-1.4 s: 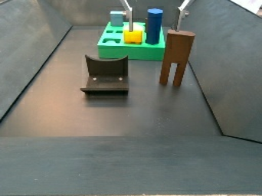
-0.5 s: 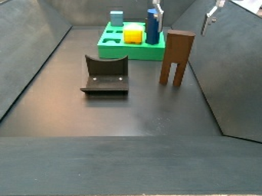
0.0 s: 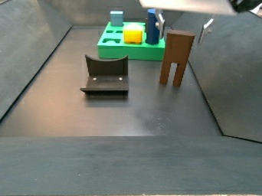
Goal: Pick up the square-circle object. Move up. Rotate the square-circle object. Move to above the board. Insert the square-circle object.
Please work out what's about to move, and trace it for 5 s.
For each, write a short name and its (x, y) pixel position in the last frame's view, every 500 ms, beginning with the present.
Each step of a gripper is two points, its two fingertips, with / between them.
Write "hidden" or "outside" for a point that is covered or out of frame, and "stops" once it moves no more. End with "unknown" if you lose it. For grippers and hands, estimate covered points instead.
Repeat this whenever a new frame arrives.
brown two-legged square-circle object: (177, 56) (177, 56) (177, 56) (177, 56) (179, 55) (175, 39) (171, 22) (170, 12) (171, 13) stops
gripper: (163, 39)/(196, 43) (159, 46)/(191, 50) (165, 48)/(185, 51) (170, 48)/(184, 50) (172, 48)/(187, 50) (175, 32)/(191, 34) (164, 4)/(181, 6) outside/(181, 0) outside/(180, 2) outside/(179, 2) outside/(175, 2)

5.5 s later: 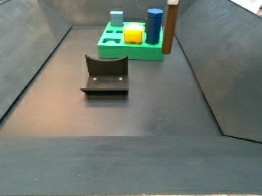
brown two-legged square-circle object: (171, 14) (172, 14) (171, 14) (171, 14) (171, 14) (171, 25) (167, 48) (166, 55) stops
gripper: outside/(172, 1) outside/(169, 1) outside/(167, 1) outside/(165, 0) (181, 0)/outside (180, 14)/(163, 14) (174, 40)/(160, 40) (180, 44)/(149, 45) (186, 21)/(152, 20) (186, 17)/(154, 20) (183, 16)/(158, 22)

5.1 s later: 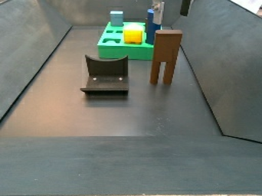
brown two-legged square-circle object: (166, 55) (166, 55) (166, 55) (166, 55) (166, 55) (166, 55) (166, 55) (166, 55) (166, 55) (167, 55) (169, 42)
gripper: (182, 15)/(159, 22) (177, 14)/(165, 24) (171, 13)/(171, 25) (165, 13)/(178, 25) (160, 14)/(184, 25) (156, 15)/(188, 23) (154, 16)/(189, 22) (153, 18)/(189, 20) (153, 30)/(187, 30) (157, 50)/(176, 50) (161, 34)/(176, 35)

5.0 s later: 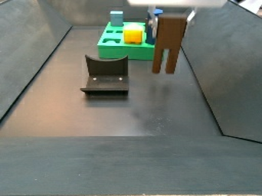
brown two-legged square-circle object: (169, 42) (174, 17) (174, 0) (159, 0) (155, 0) (151, 0) (150, 0) (150, 1) (152, 4) (154, 8) (155, 15)
gripper: (161, 34)/(176, 35) (167, 7)/(183, 8) outside outside outside outside outside outside outside (150, 0)/outside (150, 8)/(159, 8)

